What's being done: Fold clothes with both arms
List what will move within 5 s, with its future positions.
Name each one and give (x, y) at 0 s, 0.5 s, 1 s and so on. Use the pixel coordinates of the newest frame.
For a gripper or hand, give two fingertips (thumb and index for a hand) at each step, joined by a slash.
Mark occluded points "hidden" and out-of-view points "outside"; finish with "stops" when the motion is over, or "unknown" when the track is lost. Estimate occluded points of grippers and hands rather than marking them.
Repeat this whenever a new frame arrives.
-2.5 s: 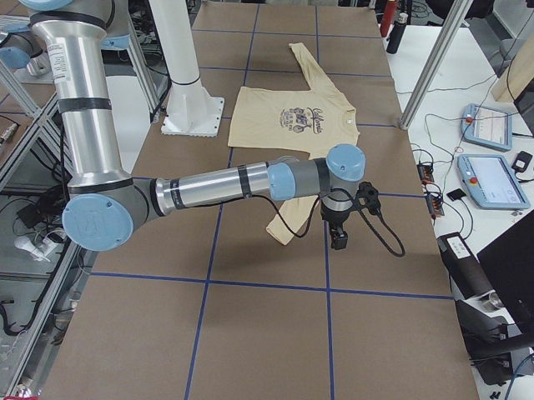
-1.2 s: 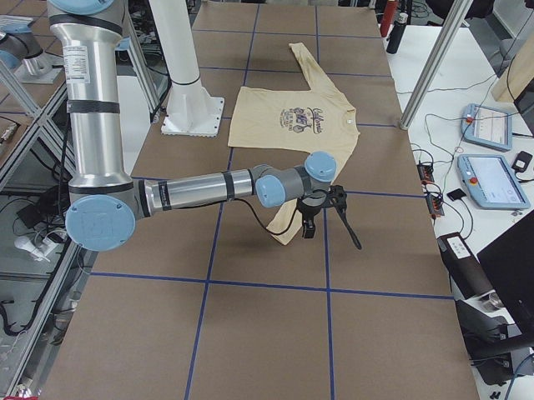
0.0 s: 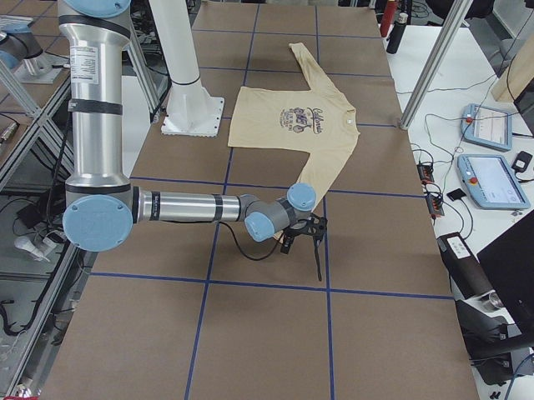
yellow long-sleeve printed shirt: (300, 127) (300, 127) (300, 127) (299, 127) (299, 124) (299, 121) (298, 119) (297, 117) stops
robot's left gripper: outside outside outside outside outside outside outside outside (318, 1)/(314, 6) (315, 23)/(313, 27) (307, 35)/(305, 39)
robot's right gripper: (292, 230)/(285, 249) (293, 233)/(286, 250) (291, 233)/(284, 249) (288, 237)/(285, 244) (291, 222)/(291, 223) (319, 156)/(319, 156) (338, 89)/(338, 90) (336, 71)/(335, 71) (336, 58)/(332, 68) (340, 67)/(332, 85) (349, 101)/(338, 120)

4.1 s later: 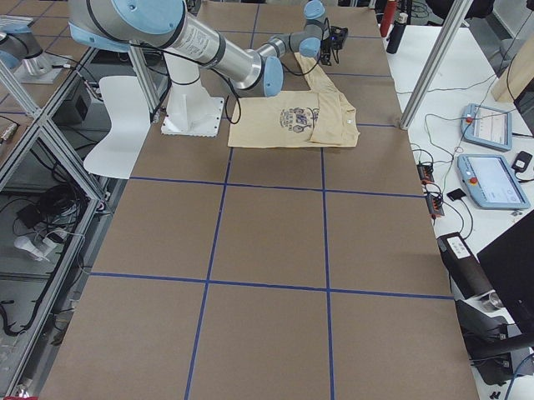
green-handled reacher tool: hidden hidden (32, 341) (40, 329) (55, 308) (64, 286) (67, 263) (80, 245) (79, 236) (75, 229) (76, 230)
hand on the left: outside outside (8, 346)/(7, 359) (21, 332)/(20, 344) (48, 306)/(46, 316) (60, 283)/(57, 293) (62, 262)/(58, 273) (77, 239)/(72, 250) (74, 222)/(67, 230) (67, 205)/(59, 211) (72, 198)/(64, 203)
hand on the right: outside outside outside outside outside outside outside (67, 205)/(73, 203) (80, 196)/(87, 196) (95, 184)/(102, 187) (101, 187)/(108, 192)
robot's left gripper: (317, 8)/(314, 13) (313, 27)/(311, 31) (306, 36)/(304, 41) (304, 40)/(302, 43) (302, 40)/(301, 44) stops
robot's right gripper: (336, 52)/(331, 66) (343, 75)/(334, 93) (350, 109)/(338, 128) (351, 129)/(337, 148) stops

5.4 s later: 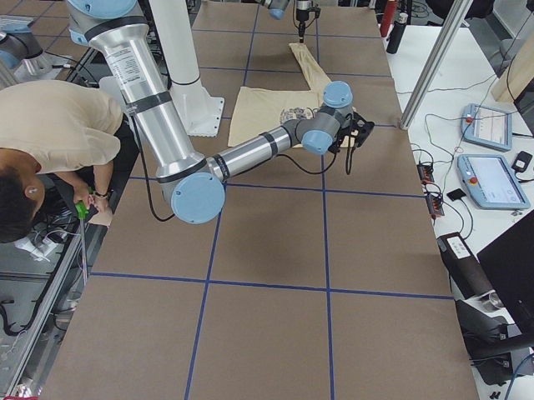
green-handled reacher tool: (83, 240) (92, 234) (100, 218) (106, 189) (105, 189) (103, 189) (101, 189) (96, 190) (90, 192) (85, 194) (80, 196)
hand on the left: (89, 205)/(83, 209) (97, 204)/(91, 207) (102, 189)/(96, 192) (102, 158)/(94, 161) (100, 157)/(92, 160) (98, 156)/(90, 159) (96, 154)/(88, 157) (94, 148)/(87, 151) (93, 142)/(85, 144) (92, 138)/(85, 140) (94, 138)/(86, 142)
hand on the right: (94, 205)/(101, 212) (100, 203)/(106, 211) (105, 205)/(110, 213) (109, 212)/(112, 220) (109, 213)/(112, 221) (109, 214)/(111, 222) (107, 210)/(109, 219) (99, 193)/(99, 202) (91, 176)/(90, 186) (84, 163)/(82, 173) (80, 166)/(81, 176)
robot's left gripper: (301, 44)/(301, 44) (308, 43)/(308, 43) (318, 65)/(318, 65) (323, 93)/(323, 93) (326, 105)/(326, 105) (327, 113)/(327, 113) (322, 113)/(327, 114) (309, 84)/(315, 85) (306, 71)/(310, 72) stops
robot's right gripper: (352, 132)/(338, 150) (357, 142)/(343, 161) (354, 169)/(341, 189) (353, 178)/(341, 198) (354, 179)/(342, 199) (355, 178)/(343, 197) (354, 173)/(341, 192) (316, 150)/(303, 167) (257, 127)/(244, 141) (239, 129)/(226, 143) (236, 134)/(224, 146)

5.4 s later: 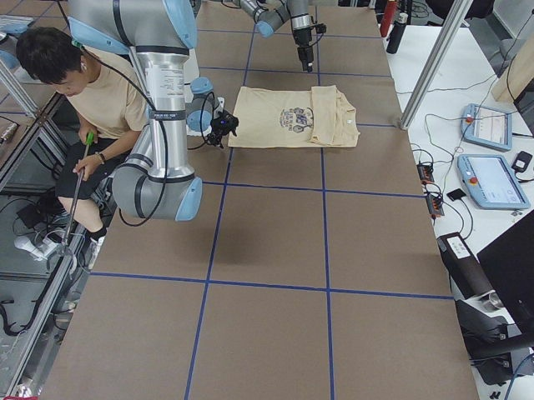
green-handled reacher tool: (76, 198) (88, 193) (101, 188) (107, 186) stops
hand on the left: (95, 138)/(87, 143) (97, 143)/(89, 148) (99, 148)/(91, 152) (100, 151)/(92, 154) (99, 153)/(92, 155) (100, 153)/(92, 155) (99, 152)/(91, 155) (97, 150)/(91, 156) (95, 148)/(90, 157) (97, 148)/(90, 154) (98, 148)/(90, 151)
hand on the right: (78, 168)/(80, 178) (90, 181)/(93, 191) (102, 195)/(106, 205) (107, 203)/(112, 212) stops
robot's left gripper: (306, 72)/(310, 73) (305, 72)/(310, 73) (305, 71)/(309, 73) (303, 71)/(307, 73) (267, 77)/(271, 80) (239, 83)/(242, 87) (236, 84)/(239, 88) (239, 84)/(241, 88) (240, 84)/(243, 88) stops
robot's right gripper: (235, 136)/(223, 147) (236, 138)/(224, 149) (235, 143)/(229, 148) (231, 141)/(231, 141) stops

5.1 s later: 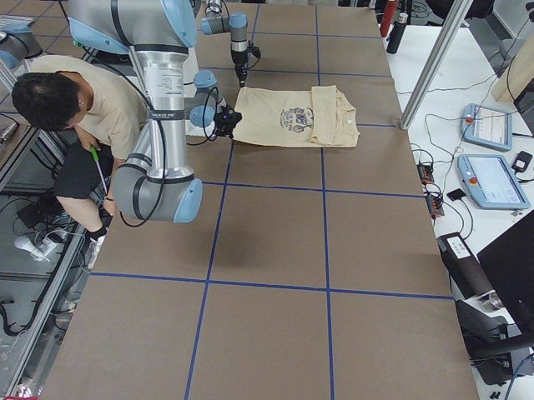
yellow long-sleeve printed shirt: (295, 117) (295, 117) (295, 116) (295, 116) (295, 115) (296, 116) (297, 117) (309, 117) (317, 117) (320, 117) (322, 116)
green-handled reacher tool: (105, 186) (105, 186) (93, 178) (75, 165) (60, 152) (61, 140) (62, 128) (61, 126) (60, 125) (60, 125) (58, 130)
hand on the left: (98, 148)/(90, 151) (98, 148)/(90, 150) (93, 150)/(87, 155) (87, 155)/(82, 164) (79, 156)/(75, 168) (63, 133)/(54, 142) (47, 110)/(32, 115) (36, 104)/(19, 108) (33, 101)/(16, 104) (34, 101)/(17, 105) (27, 110)/(12, 114)
hand on the right: (106, 206)/(111, 215) (105, 206)/(111, 215) (100, 195)/(104, 204) (92, 178)/(93, 186) (85, 161)/(83, 169) (82, 147)/(80, 156) (79, 133)/(78, 142) stops
robot's left gripper: (242, 88)/(242, 88) (242, 87)/(244, 89) (242, 88)/(244, 91) (243, 89)/(243, 89) (238, 82)/(238, 82) (232, 77)/(233, 77) (248, 73)/(249, 73) (284, 67)/(284, 67) (312, 68)/(312, 68) (328, 74)/(329, 74) (335, 78)/(335, 78)
robot's right gripper: (232, 137)/(232, 138) (232, 137)/(232, 138) (232, 137)/(232, 138) (232, 136)/(232, 136) (231, 136)/(230, 136) (229, 132)/(229, 132) (247, 127)/(247, 127) (294, 130)/(294, 130) (327, 129)/(327, 130) (342, 135)/(342, 136) (341, 146)/(341, 146)

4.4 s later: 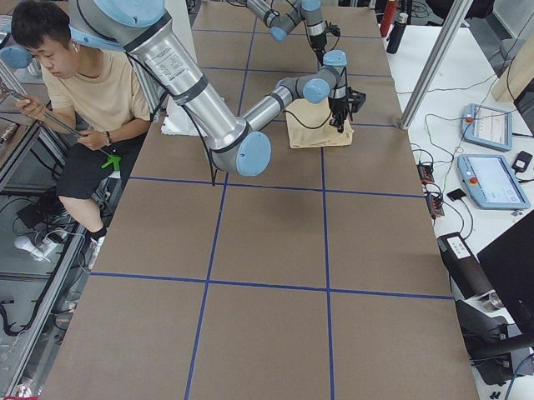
yellow long-sleeve printed shirt: (320, 117) (322, 116) (322, 116) (322, 116) (322, 116) (322, 116) (322, 116) (322, 116) (319, 117) (306, 122) (281, 129)
hand on the left: (35, 99)/(18, 103) (27, 110)/(12, 113) (29, 108)/(13, 111) (31, 104)/(14, 107) (33, 102)/(15, 105) (35, 102)/(18, 105) (35, 102)/(17, 106) (33, 102)/(15, 106) stops
robot's left gripper: (325, 72)/(325, 72) (335, 78)/(335, 78) (336, 79)/(337, 79) (336, 80)/(338, 82) (331, 73)/(332, 74) (324, 69)/(326, 71) (324, 70)/(325, 71) (324, 69)/(325, 71) (324, 69)/(325, 71) (318, 68)/(320, 69) (309, 69)/(310, 69)
robot's right gripper: (341, 133)/(341, 133) (341, 145)/(341, 145) (340, 149)/(340, 149) (342, 143)/(339, 150) (329, 131)/(321, 143) (308, 134)/(299, 146) (303, 137)/(294, 149) (301, 138)/(293, 147) (299, 139)/(299, 140) (270, 136)/(269, 136) (227, 133)/(227, 133)

